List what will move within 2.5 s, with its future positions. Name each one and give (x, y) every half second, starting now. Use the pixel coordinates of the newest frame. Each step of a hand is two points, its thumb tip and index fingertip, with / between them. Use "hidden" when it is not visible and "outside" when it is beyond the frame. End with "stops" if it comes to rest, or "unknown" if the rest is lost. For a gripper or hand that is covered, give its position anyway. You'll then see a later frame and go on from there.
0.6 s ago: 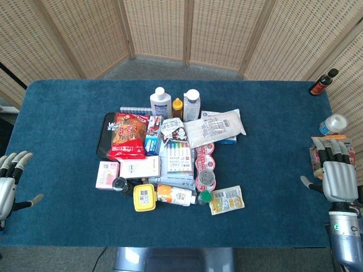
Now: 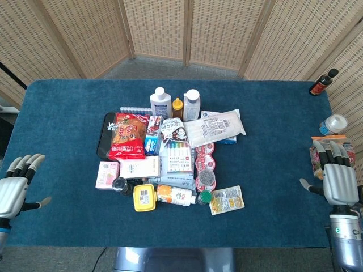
small pink box: (108, 176) (108, 176) (108, 176) (106, 175) (91, 164) (73, 142)
left robot hand: (50, 198)/(44, 156) (79, 199)/(83, 160) (100, 194)/(107, 157) (107, 191)/(113, 160) (94, 181)/(95, 146) (78, 162)/(71, 120)

